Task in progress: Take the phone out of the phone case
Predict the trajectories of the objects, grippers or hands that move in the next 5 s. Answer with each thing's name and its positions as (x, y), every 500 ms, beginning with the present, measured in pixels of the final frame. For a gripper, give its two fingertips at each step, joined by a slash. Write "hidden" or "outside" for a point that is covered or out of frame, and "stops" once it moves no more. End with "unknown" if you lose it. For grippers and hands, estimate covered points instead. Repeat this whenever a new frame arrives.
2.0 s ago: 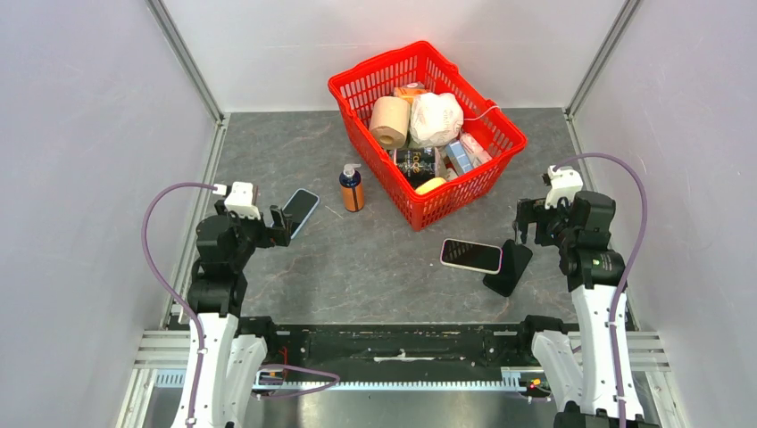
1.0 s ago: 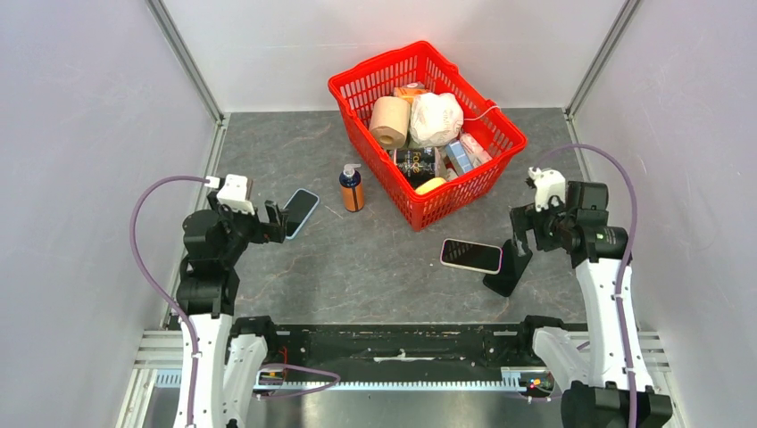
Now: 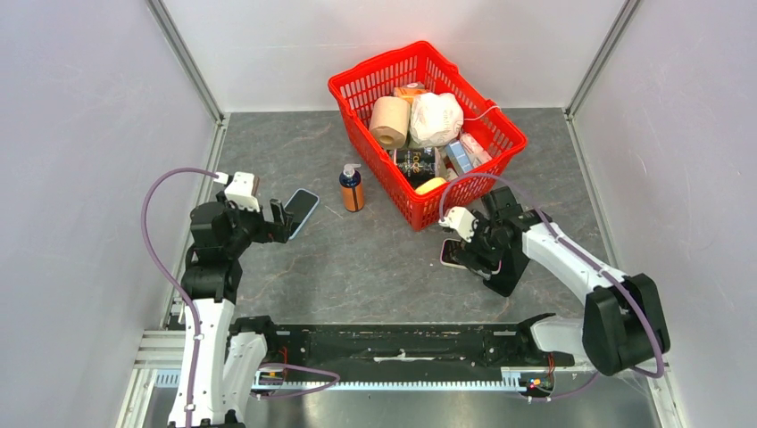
phone in cream case: (471, 255) (471, 255) (471, 255) (467, 261) (425, 268) (394, 260) (368, 251) (362, 239) (355, 226) (354, 226) (351, 220)
robot's left gripper: (258, 208)/(291, 213) (259, 210)/(292, 215) (261, 210)/(293, 216) (262, 209)/(294, 216) (264, 201)/(296, 207) (276, 204)/(304, 209) (287, 212)/(312, 217) (307, 211)/(324, 212) (326, 210)/(337, 209) (345, 214)/(346, 214) (343, 210)/(343, 210)
robot's right gripper: (473, 272)/(483, 244) (473, 270)/(480, 241) (473, 269)/(478, 247) (470, 274)/(476, 250) (431, 281)/(433, 254) (383, 268)/(388, 243) (372, 264)/(378, 239) (364, 249)/(371, 222) (358, 235)/(366, 207) stops

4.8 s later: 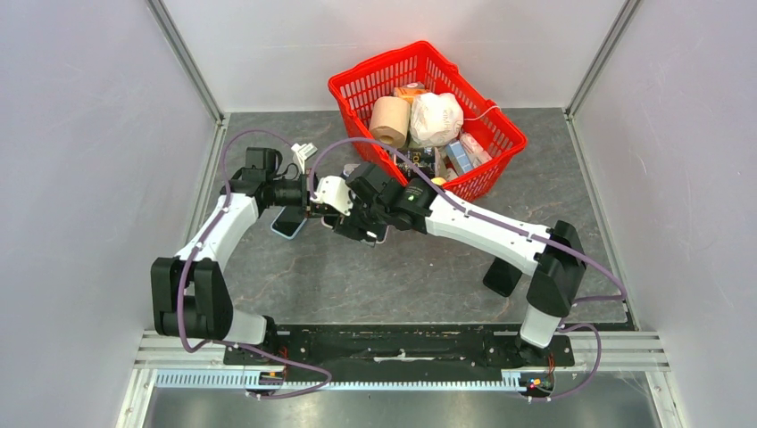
phone in cream case: (354, 226) (347, 207) (347, 207) (350, 208) (358, 213) (363, 215) (368, 215) (370, 216) (373, 219) (378, 220) (381, 218)
robot's left gripper: (345, 213)/(345, 213) (338, 201)/(338, 201) (336, 202)/(337, 202) (342, 200)/(342, 202) (347, 208)/(347, 209) (342, 189)/(352, 204) (348, 185)/(355, 194) (350, 188)/(354, 193) (356, 199)/(356, 199) (359, 203)/(359, 203) (361, 203)/(361, 203)
robot's right gripper: (359, 233)/(367, 205) (369, 222)/(380, 188) (381, 215)/(387, 186) (373, 230)/(373, 215) (372, 229)/(371, 228) (377, 224)/(377, 222) (383, 225)/(383, 223) (384, 224)/(384, 222) (388, 229)/(388, 227) (394, 228)/(394, 226) (398, 226)/(398, 224)

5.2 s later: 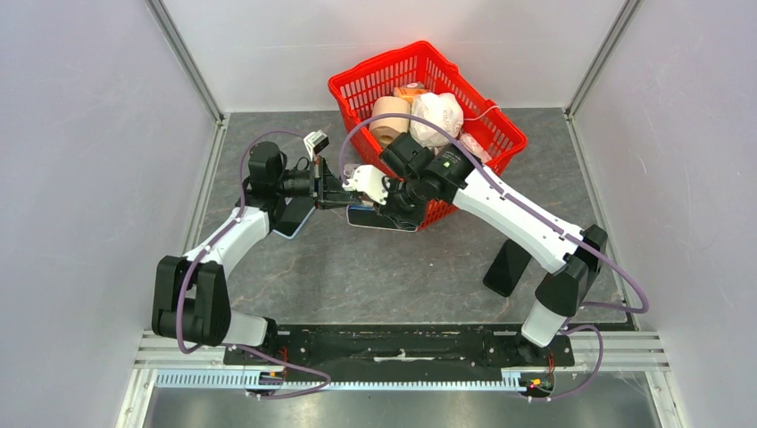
robot's left gripper: (362, 201)/(362, 201) (359, 194)/(360, 193) (339, 205)/(343, 220) (338, 214)/(341, 233) (345, 216)/(347, 231) (348, 226)/(349, 235) (350, 230)/(350, 238) (352, 230)/(352, 236) (352, 228)/(352, 233) (354, 229)/(354, 233) (352, 235)/(351, 239)
robot's right gripper: (400, 224)/(400, 221) (394, 222)/(394, 220) (397, 224)/(397, 222) (391, 228)/(391, 226) (392, 234)/(392, 231) stops

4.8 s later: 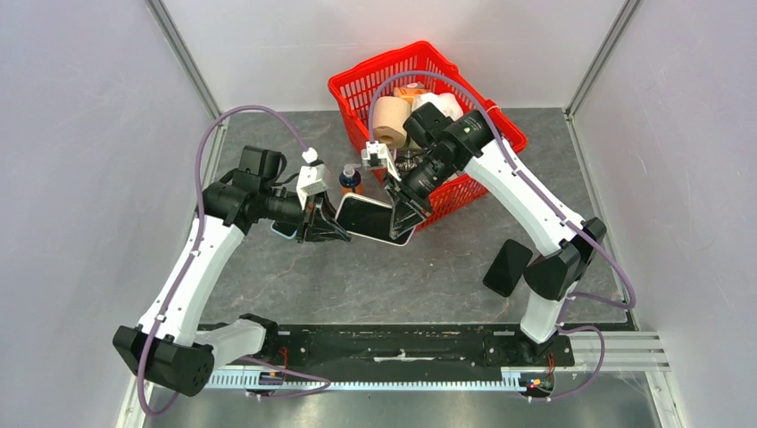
phone in cream case: (375, 219) (376, 227) (377, 229) (377, 231) (377, 233) (374, 236) (371, 239) (372, 239) (374, 241) (372, 247) (368, 249)
robot's left gripper: (352, 233)/(352, 237) (351, 242)/(349, 247) (349, 241)/(348, 246) (346, 239)/(344, 244) (343, 239)/(342, 244) (341, 241)/(339, 246) (341, 239)/(339, 243) (342, 241)/(341, 244) (342, 243)/(342, 246) (343, 237)/(338, 256) (341, 227)/(333, 261)
robot's right gripper: (391, 234)/(390, 232) (392, 241)/(392, 239) (393, 243)/(393, 241) (392, 246)/(392, 244) (391, 248)/(391, 246) (389, 252)/(389, 250) (388, 255)/(387, 253) stops

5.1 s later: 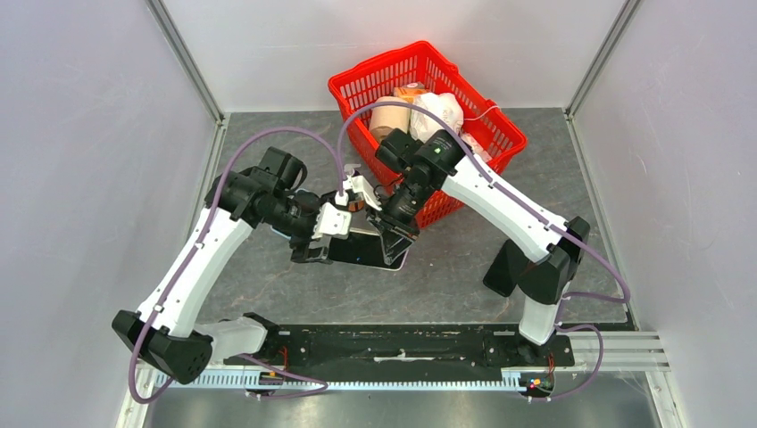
phone in cream case: (367, 249) (375, 234) (377, 231) (377, 232) (376, 233) (375, 234) (379, 237) (384, 238) stops
robot's left gripper: (340, 226)/(332, 261) (337, 234)/(329, 271) (339, 186)/(349, 213) (354, 203)/(359, 215) (357, 214)/(359, 219) (361, 214)/(361, 216) (365, 219)/(365, 219) (368, 221)/(368, 221) stops
robot's right gripper: (386, 259)/(385, 257) (395, 244)/(395, 241) (395, 243)/(395, 241) (394, 245)/(394, 242) (393, 245)/(393, 243) (393, 246)/(393, 244) (397, 249)/(397, 247) (404, 248)/(404, 245) (407, 246)/(407, 243) stops

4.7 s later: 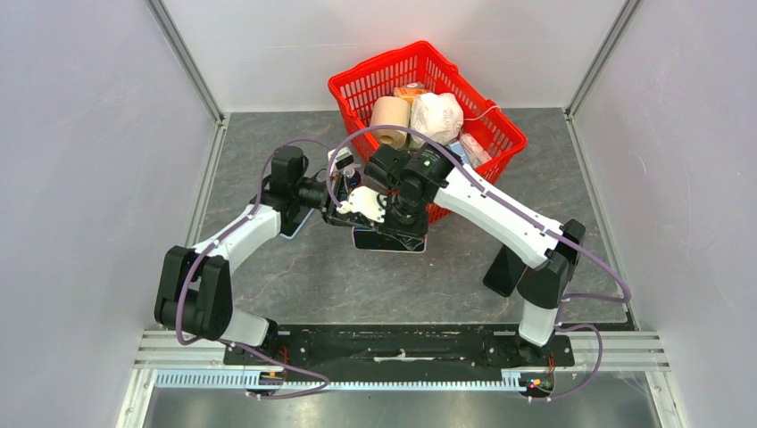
phone in cream case: (389, 236) (390, 238) (392, 242) (394, 242) (393, 239) (391, 235) (390, 230) (389, 225) (389, 220) stops
robot's left gripper: (370, 225)/(370, 225) (370, 224)/(370, 223) (372, 230)/(372, 230) (372, 232)/(372, 232) (367, 236)/(367, 236) (347, 222)/(348, 227) (337, 226)/(338, 246) (363, 211)/(365, 233) (382, 232)/(382, 234) stops
robot's right gripper: (409, 246)/(410, 243) (409, 246)/(410, 244) (411, 251)/(411, 248) (410, 250)/(410, 247) (395, 252)/(395, 249) (402, 236)/(402, 234) (402, 230)/(402, 228) (398, 229)/(398, 226) (398, 224)/(398, 222) (400, 198)/(407, 183) (399, 193)/(399, 193)

